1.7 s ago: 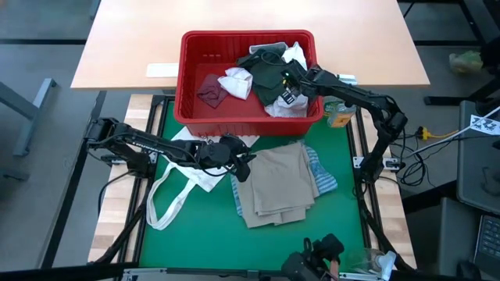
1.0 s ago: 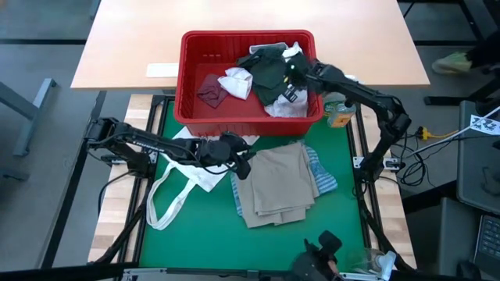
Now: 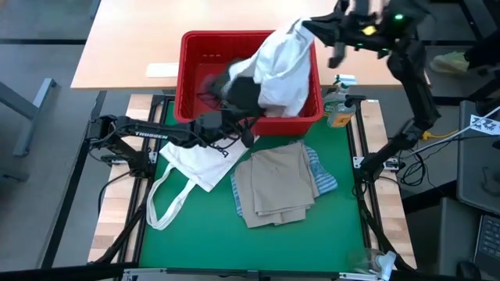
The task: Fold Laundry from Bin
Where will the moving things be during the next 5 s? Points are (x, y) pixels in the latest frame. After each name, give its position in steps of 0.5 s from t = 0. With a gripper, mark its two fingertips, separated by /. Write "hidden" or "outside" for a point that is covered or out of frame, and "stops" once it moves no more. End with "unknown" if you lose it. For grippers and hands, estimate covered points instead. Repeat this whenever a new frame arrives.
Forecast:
white shirt: (278, 70) (286, 72) (292, 74) (292, 74) (292, 74) (286, 83) (272, 103) (258, 123) (215, 108) (202, 81) (221, 140)
robot's left gripper: (256, 111)/(260, 116) (254, 94)/(259, 99) (253, 92)/(258, 99) (255, 95)/(260, 101) (258, 96)/(262, 100) (238, 75)/(238, 75) (172, 58)/(172, 58) (134, 57)/(134, 57) (62, 26)/(62, 26) outside (117, 105)/(117, 105)
robot's right gripper: (303, 19)/(303, 19) (324, 19)/(324, 19) (321, 21)/(321, 21) (321, 21)/(321, 21) (321, 21)/(321, 21) (336, 32)/(336, 32) (386, 64)/(385, 64) (395, 123)/(395, 122) (358, 99)/(357, 99) (331, 52)/(331, 51) (348, 136)/(347, 136)

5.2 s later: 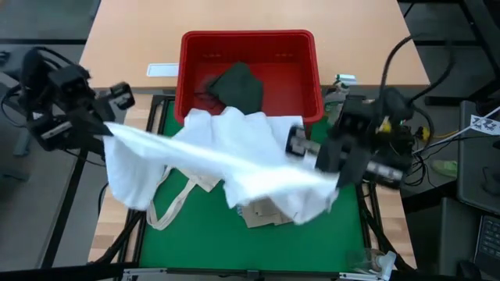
white shirt: (228, 163) (238, 180) (239, 185) (234, 201) (236, 214) (215, 241) (229, 191) (239, 193) (244, 195) (251, 190) (257, 184)
robot's left gripper: (116, 131)/(116, 131) (160, 151)/(160, 151) (178, 183)/(178, 183) (155, 228)/(155, 228) (114, 279)/(114, 279) (137, 200)/(137, 200) (187, 113)/(187, 113) (249, 140)/(249, 140) (281, 145)/(281, 145) (301, 121)/(301, 121) (293, 97)/(293, 97)
robot's right gripper: (340, 185)/(339, 185) (305, 255)/(305, 255) (294, 261)/(293, 260) outside outside outside (305, 159)/(306, 159) (302, 179)/(302, 179) (324, 165)/(325, 165) (338, 148)/(339, 148) (345, 125)/(345, 125)

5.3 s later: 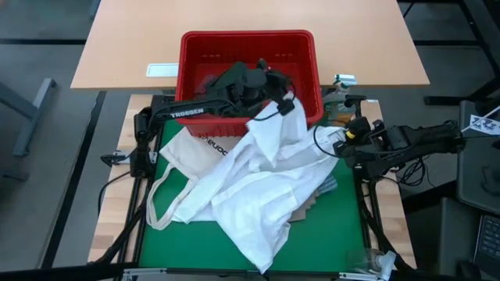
robot's left gripper: (293, 75)/(295, 78) (290, 77)/(291, 80) (284, 104)/(287, 109) (266, 129)/(267, 137) (262, 169)/(261, 177) (245, 214)/(245, 224) (217, 225)/(221, 233) (211, 212)/(215, 218) (214, 211)/(214, 212) (208, 199)/(208, 199) (203, 179)/(203, 179)

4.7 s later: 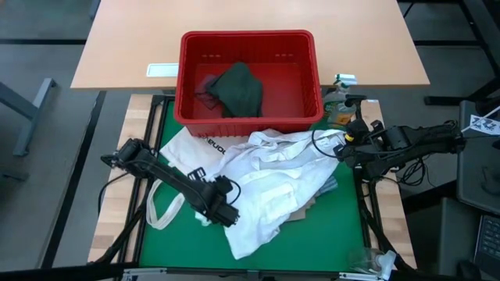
white shirt: (262, 182) (255, 174) (248, 163) (247, 165) (247, 166) (247, 166) (247, 166) (247, 166) (244, 166) (240, 166) (236, 165)
robot's left gripper: (211, 191)/(211, 191) (190, 170)/(190, 170) (173, 151)/(174, 151) (170, 149)/(174, 153) (162, 168)/(166, 172) (162, 170)/(166, 174) (173, 167)/(177, 171) (194, 170)/(197, 174) (201, 178)/(204, 182) (207, 194)/(210, 199) (211, 208)/(213, 214)
robot's right gripper: (344, 134)/(344, 134) (338, 134)/(338, 134) (337, 122)/(337, 122) (333, 124)/(337, 122) (326, 147)/(331, 142) (307, 185)/(308, 178) (302, 187)/(302, 180) (297, 186)/(296, 178) (294, 181)/(294, 176) (295, 179)/(295, 178) (288, 162)/(288, 161)

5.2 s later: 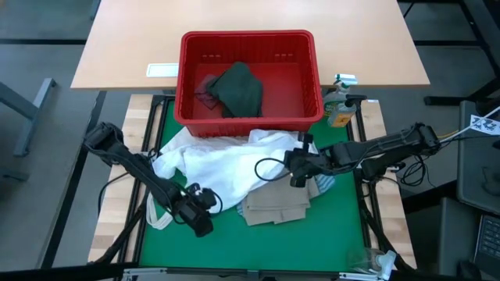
white shirt: (234, 165) (234, 165) (234, 165) (235, 166) (240, 173) (238, 175) (236, 167) (238, 164) stops
robot's left gripper: (211, 210)/(212, 215) (211, 206)/(213, 217) (209, 205)/(212, 215) (209, 209)/(211, 214) (204, 229)/(204, 229) (190, 212)/(190, 212) (205, 182)/(205, 182) (201, 163)/(201, 163) stops
robot's right gripper: (286, 156)/(286, 155) (285, 157)/(286, 156) (285, 157)/(286, 156) (288, 171)/(288, 170) (300, 202)/(300, 201) (305, 195)/(305, 194) (303, 145)/(303, 144) (307, 133)/(307, 133) (305, 135)/(306, 130) (311, 129)/(311, 118) (328, 130)/(327, 120)

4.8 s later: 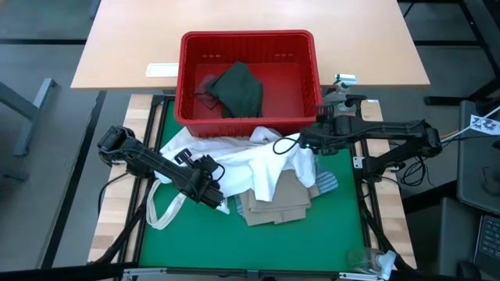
robot's left gripper: (202, 165)/(202, 165) (203, 165)/(203, 165) (205, 166)/(205, 166) (205, 166)/(205, 166) (206, 167)/(206, 167) (207, 167)/(207, 167) (207, 167)/(207, 167) (207, 167)/(207, 167) (206, 161)/(210, 166) (220, 173)/(224, 179) (224, 209)/(229, 213)
robot's right gripper: (322, 129)/(321, 118) (319, 154)/(319, 142) (295, 199)/(291, 187) (282, 203)/(278, 192) (273, 197)/(270, 186) (272, 198)/(269, 188) (271, 197)/(269, 191) (271, 193)/(270, 193) (272, 175)/(272, 175) (280, 138)/(280, 138) (279, 141)/(279, 141)

